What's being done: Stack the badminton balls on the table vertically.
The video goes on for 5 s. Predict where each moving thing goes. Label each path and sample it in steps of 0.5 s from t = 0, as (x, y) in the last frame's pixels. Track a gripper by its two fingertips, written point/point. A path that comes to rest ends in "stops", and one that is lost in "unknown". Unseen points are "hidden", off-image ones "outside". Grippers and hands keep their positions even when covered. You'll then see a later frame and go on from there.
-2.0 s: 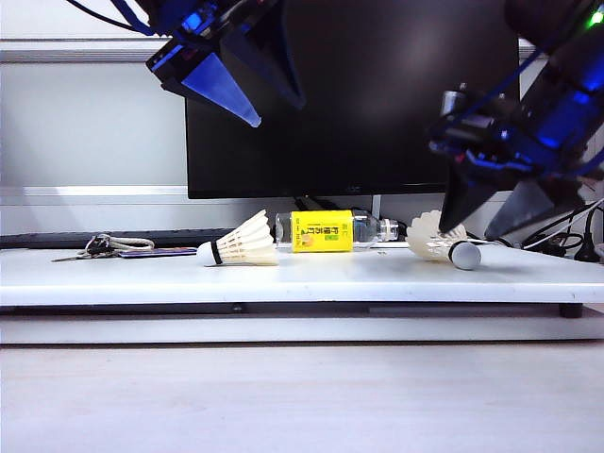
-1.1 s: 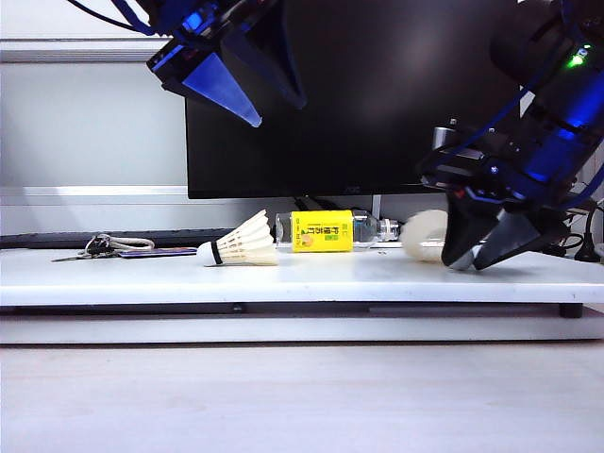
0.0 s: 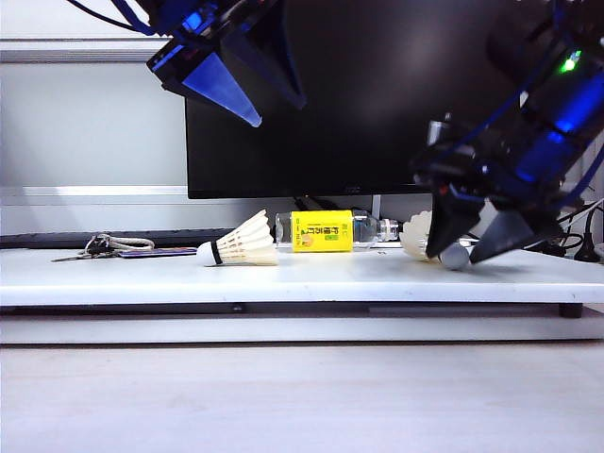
white feather shuttlecock: (433, 241) (422, 232) (424, 206) (468, 191) (496, 213) (471, 191) (412, 168) (363, 126) (345, 102) (336, 91) (324, 78)
robot's left gripper: (258, 118)/(300, 101) (259, 118)/(300, 101) (258, 118)/(300, 101) (259, 117)/(299, 103) (260, 120)/(299, 106) (285, 136)/(316, 122) (325, 184)/(343, 176) (275, 117)/(279, 83) (290, 129)/(290, 93) (297, 102)/(295, 79) (312, 93)/(310, 69)
robot's right gripper: (430, 255)/(468, 260) (429, 264)/(448, 266) (431, 240)/(450, 243) (472, 160)/(493, 165) (517, 198)/(539, 203) (489, 167)/(510, 174) (433, 134)/(452, 150) (390, 83)/(405, 108) (371, 48)/(383, 78) (365, 44)/(377, 75) (351, 27)/(362, 59)

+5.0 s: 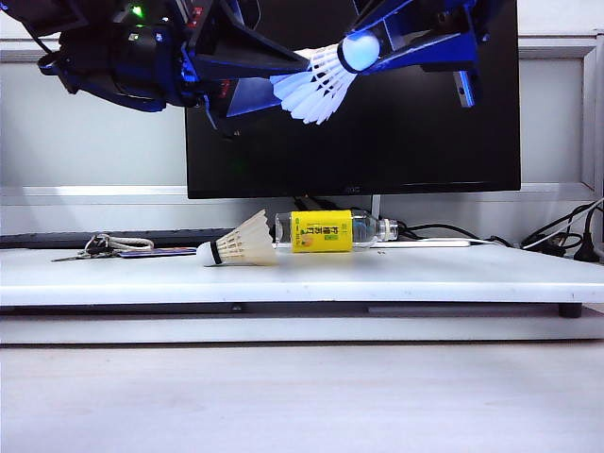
white feather shuttlecock: (324, 77) (326, 84) (327, 90) (321, 89) (319, 97) (318, 107) (319, 108) (319, 107) (321, 100) (357, 64) (372, 32)
robot's left gripper: (313, 93)/(310, 69) (309, 94)/(306, 71) (298, 82)/(297, 76) (298, 73)/(296, 68) (297, 70)/(297, 70) (297, 82)/(297, 81) (301, 84)/(302, 83) (301, 87)/(301, 87) (302, 81)/(302, 80) (335, 37)/(336, 36) (348, 10)/(348, 9)
robot's right gripper: (351, 27)/(362, 60) (354, 34)/(365, 66) (358, 43)/(369, 73) (354, 42)/(367, 77) (347, 36)/(367, 91) (354, 44)/(368, 86) (352, 58)/(369, 90) outside outside outside/(493, 9) outside/(457, 18)

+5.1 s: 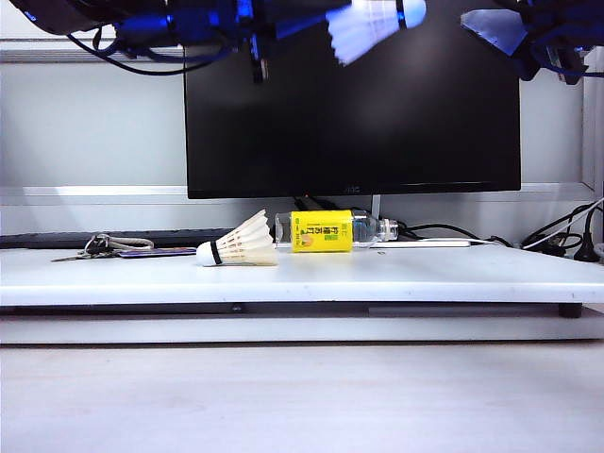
white feather shuttlecock: (372, 26) (382, 16) (392, 6) (397, 2) (398, 2) (397, 3) (395, 17) (388, 51) (389, 129) (408, 189) (426, 223)
robot's left gripper: (348, 3)/(348, 3) outside outside outside outside outside outside (326, 51)/outside (272, 208)/(295, 174) (262, 169)/(287, 139) (266, 168)/(292, 137)
robot's right gripper: outside/(460, 17) outside outside outside outside outside outside (423, 7)/(434, 22) (390, 88)/(404, 92) (407, 170)/(422, 171) (423, 185)/(439, 184)

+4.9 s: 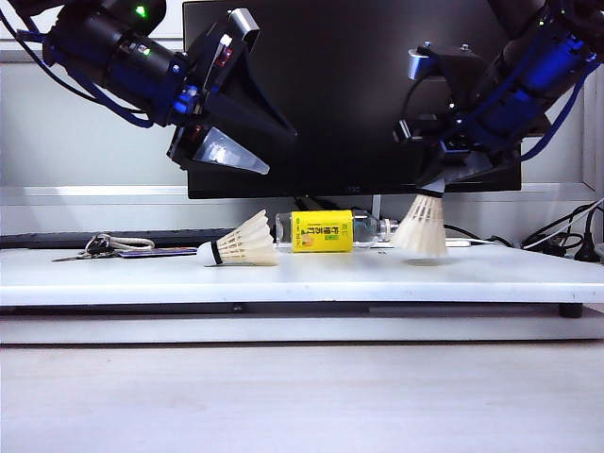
white feather shuttlecock: (423, 222) (437, 228) (442, 230) stops
white feather shuttlecock: (241, 243) (241, 243) (241, 243) (241, 243) (241, 243) (241, 243) (241, 243) (241, 243) (248, 243) (254, 243) (256, 244)
robot's left gripper: (267, 168)/(292, 137) (267, 168)/(292, 137) (266, 169)/(292, 137) (214, 187)/(246, 168) (184, 219)/(212, 218) (182, 237)/(202, 252) (199, 238)/(216, 253) (209, 250)/(221, 260) (219, 249)/(228, 255) (230, 246)/(240, 248) (232, 248)/(240, 251)
robot's right gripper: (418, 183)/(433, 182) (432, 193)/(447, 190) (425, 194)/(454, 189) (411, 147)/(441, 146) (345, 103)/(375, 117) (340, 123)/(368, 145) (337, 123)/(364, 148) (337, 124)/(365, 148) (339, 126)/(366, 150) (344, 132)/(372, 153) (344, 137)/(373, 158)

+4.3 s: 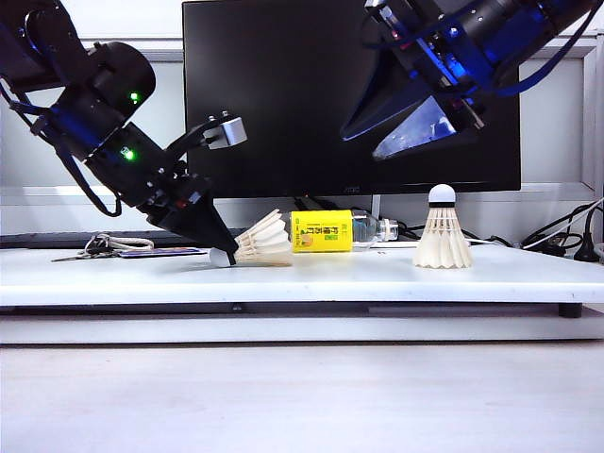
white feather shuttlecock: (254, 243) (256, 244) (257, 245) (259, 245) (260, 214) (270, 161) (269, 155) (274, 137) (282, 111) (284, 95) (287, 84)
robot's left gripper: (227, 246)/(236, 250) (236, 242)/(245, 243) (221, 261)/(228, 266) (222, 262)/(228, 265) (225, 258)/(230, 259) (245, 152)/(253, 140) (224, 172)/(234, 155) (239, 127)/(247, 105) (233, 111)/(240, 87) (237, 85)/(243, 60) (239, 73)/(243, 47)
robot's right gripper: (343, 131)/(372, 153) (344, 136)/(373, 158) (345, 138)/(373, 160) (346, 142)/(375, 163) (347, 143)/(376, 165) (354, 170)/(375, 177) (314, 185)/(326, 176) (274, 133)/(284, 109) (256, 99)/(267, 73) (232, 81)/(245, 59) (228, 71)/(241, 51)

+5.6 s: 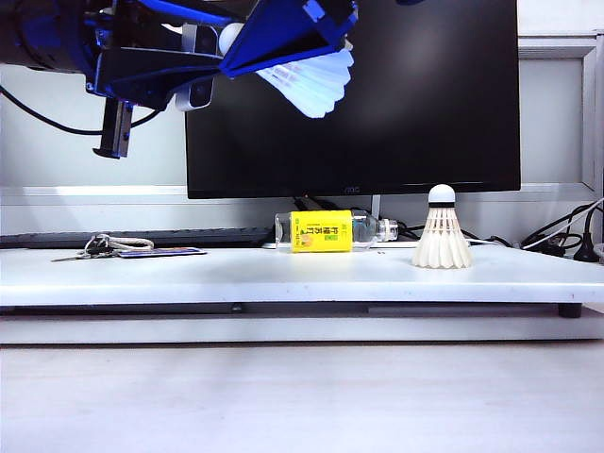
white feather shuttlecock: (293, 68) (300, 69) (326, 103) (382, 93) (437, 84) (443, 134) (441, 158) (441, 178) (439, 189) (439, 196) (443, 205)
robot's left gripper: (242, 56)/(245, 29) (243, 56)/(246, 29) (245, 21)/outside (246, 116)/(250, 90) (241, 114)/(248, 98) (248, 127)/(258, 114) (258, 134)/(269, 124) (257, 134)/(269, 124) (256, 139)/(268, 129) stops
robot's right gripper: (229, 69)/(240, 48) (240, 73)/(248, 55) (261, 105)/(267, 91) (335, 79)/(348, 74) (395, 68)/(409, 71) (409, 114)/(424, 118) (403, 137)/(417, 141) (410, 161)/(424, 164) (408, 176)/(422, 180) (405, 181)/(421, 186) (401, 184)/(424, 191)

